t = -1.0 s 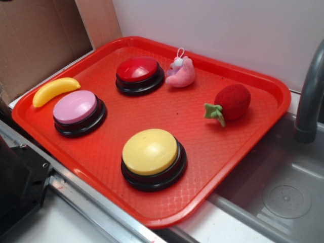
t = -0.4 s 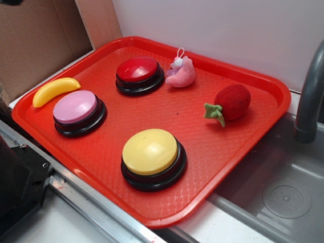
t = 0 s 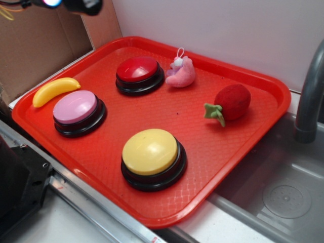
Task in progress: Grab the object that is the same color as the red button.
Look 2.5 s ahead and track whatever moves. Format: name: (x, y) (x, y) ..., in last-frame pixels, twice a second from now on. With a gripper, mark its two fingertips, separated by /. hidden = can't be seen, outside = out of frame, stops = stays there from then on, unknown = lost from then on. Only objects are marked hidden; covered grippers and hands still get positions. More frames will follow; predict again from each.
red plush strawberry: (229, 104) (229, 104) (229, 104) (226, 103) (214, 86) (186, 42)
robot's right gripper: (70, 9)/(101, 13) (166, 48)/(205, 54) (210, 84)/(250, 97) (219, 104)/(255, 120) (217, 103)/(245, 115) (187, 55)/(207, 63)

